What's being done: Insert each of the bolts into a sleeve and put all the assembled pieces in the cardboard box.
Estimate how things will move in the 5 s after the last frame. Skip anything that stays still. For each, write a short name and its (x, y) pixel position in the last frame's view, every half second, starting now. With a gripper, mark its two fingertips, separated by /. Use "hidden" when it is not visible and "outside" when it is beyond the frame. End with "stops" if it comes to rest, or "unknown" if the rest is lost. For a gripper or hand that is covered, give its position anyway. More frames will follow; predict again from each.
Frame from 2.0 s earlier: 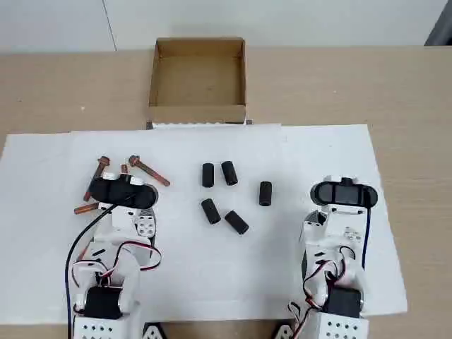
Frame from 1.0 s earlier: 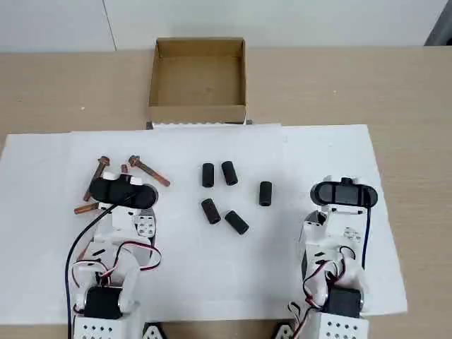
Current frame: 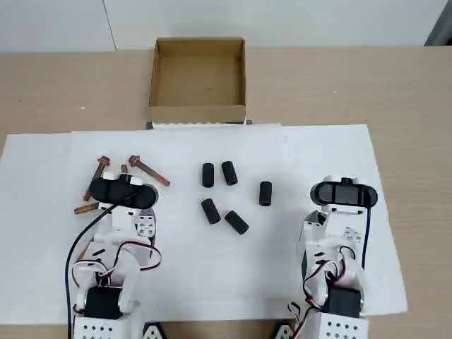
left gripper: (134, 202)/(140, 203) (143, 188)/(150, 188) (129, 169)/(136, 170) (114, 151)/(122, 151) (106, 144)/(113, 145) (98, 141)/(106, 141) (97, 162)/(105, 162) (104, 189)/(112, 189) (110, 201)/(117, 201) stops
right gripper: (319, 208)/(325, 208) (319, 208)/(325, 208) (319, 208)/(325, 208) (319, 208)/(325, 208) (322, 204)/(329, 205) (327, 200)/(335, 200) (301, 187)/(309, 186) (271, 180)/(287, 178) (256, 192)/(281, 187) (252, 198)/(278, 192) (254, 194)/(277, 191)

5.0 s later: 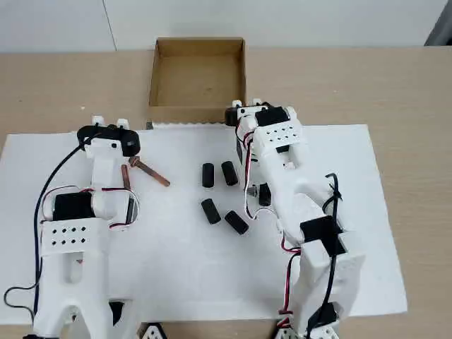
black sleeve: (265, 194) (264, 194) (263, 182) (286, 188) (296, 192) (297, 194) (297, 194) (298, 191) (300, 187) hidden (312, 196)
rusty bolt: hidden hidden hidden hidden (96, 179) (96, 179) (96, 179) hidden hidden hidden (80, 155)
left gripper: (112, 203)/(119, 203) (112, 203)/(119, 203) (110, 202)/(117, 202) (106, 182)/(123, 184) (91, 171)/(111, 170) (85, 172)/(102, 173) (88, 175)/(103, 179) (91, 176)/(105, 179) (95, 177)/(106, 181) (85, 155)/(95, 155) (76, 149)/(88, 149)
right gripper: (254, 194)/(277, 191) (256, 194)/(271, 192) (255, 183)/(270, 181) (278, 188)/(294, 186) (288, 192)/(305, 190) (289, 193)/(305, 191) (289, 193)/(305, 191) (290, 191)/(306, 189) (292, 187)/(308, 186) (301, 181)/(317, 179) (304, 195)/(320, 193)

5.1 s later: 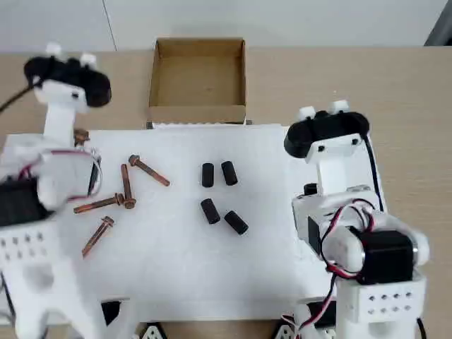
black sleeve: (312, 196) (299, 196) hidden hidden (215, 211) (215, 211) hidden hidden hidden hidden hidden
rusty bolt: (80, 155) (104, 167) (138, 172) (169, 176) (190, 184) (195, 185) (205, 194) (212, 203) (217, 214) hidden hidden
left gripper: (75, 149)/(87, 150) (96, 159)/(108, 157) (129, 164)/(141, 159) (158, 168)/(171, 161) (177, 175)/(191, 168) (183, 174)/(197, 168) (194, 184)/(208, 180) (202, 194)/(215, 193) (202, 199)/(215, 212) (179, 185)/(193, 209) (150, 174)/(159, 178)
right gripper: (304, 199)/(321, 196) (291, 198)/(307, 194) (259, 205)/(273, 199) (222, 214)/(235, 204) (211, 218)/(223, 207) (210, 218)/(222, 207) (210, 220)/(222, 209) (209, 222)/(222, 212) (208, 225)/(222, 214) (218, 217)/(232, 208) (235, 204)/(249, 196)

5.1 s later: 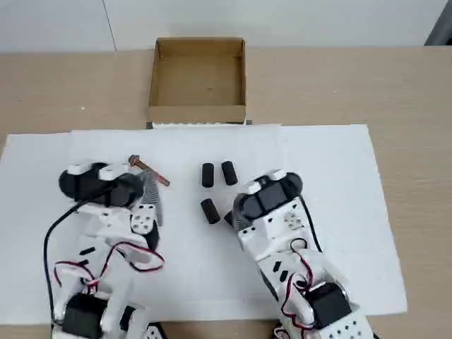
black sleeve: hidden hidden (234, 117) (222, 79) (220, 73) hidden hidden (236, 79) stops
rusty bolt: hidden hidden (233, 111) (220, 73) (218, 69) hidden hidden (235, 70) stops
left gripper: (144, 172)/(152, 172) (139, 190)/(146, 191) (136, 201)/(143, 202) stops
right gripper: (239, 201)/(252, 194) (236, 164)/(250, 158) (227, 120)/(242, 114) (216, 82)/(229, 75) (213, 78)/(228, 64) (215, 77)/(235, 58) (217, 93)/(239, 78) (217, 135)/(238, 126) (218, 162)/(238, 156) (219, 169)/(237, 164) (220, 176)/(237, 172)

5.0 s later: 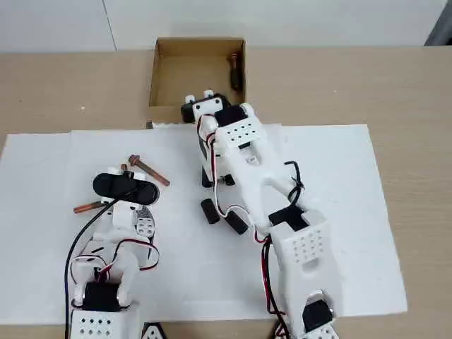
black sleeve: (228, 174) (227, 175) hidden hidden (328, 213) (333, 212) (335, 209) (335, 209) (335, 209) (337, 208) (337, 205)
left gripper: (136, 201)/(143, 202) (136, 201)/(143, 202) (136, 201)/(143, 202) (130, 190)/(137, 190) (124, 179)/(132, 179) (122, 171)/(131, 168) (128, 163)/(140, 155) (133, 171)/(148, 160) (136, 175)/(149, 164) (138, 172)/(148, 164) (140, 166)/(150, 159)
right gripper: (220, 176)/(237, 172) (220, 177)/(235, 172) (246, 145)/(263, 141) (283, 179)/(300, 178) (320, 213)/(337, 215) (325, 211)/(341, 215) (326, 208)/(343, 213) (326, 208)/(343, 213) (326, 208)/(343, 213) (327, 207)/(344, 212) (328, 204)/(345, 208)

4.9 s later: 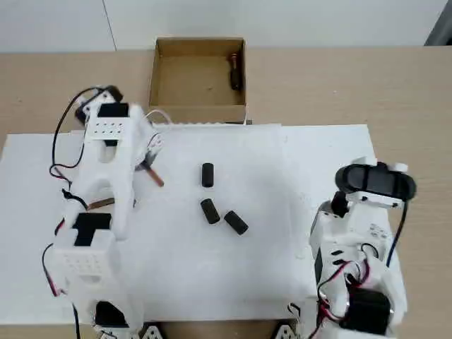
black sleeve: (339, 205) (331, 208) (322, 211) hidden (235, 201) (213, 210) (214, 213) (220, 210) (221, 211) (222, 210) hidden
rusty bolt: (148, 169) (150, 157) (152, 145) (153, 165) (153, 174) (180, 172) (196, 182) (198, 184) (204, 188) (210, 194) (217, 208)
left gripper: (140, 169)/(149, 161) (143, 156)/(154, 153) (146, 144)/(158, 144) (145, 157)/(158, 156) (144, 166)/(157, 162) (169, 167)/(184, 162) (185, 174)/(200, 169) (186, 175)/(201, 171) (194, 178)/(208, 174) (199, 183)/(213, 180) (206, 197)/(221, 196)
right gripper: (329, 203)/(347, 208) (321, 207)/(339, 209) (314, 210)/(331, 210) (281, 205)/(297, 201) (230, 208)/(243, 199) (209, 218)/(222, 208) (210, 221)/(222, 210) (215, 217)/(227, 206) stops

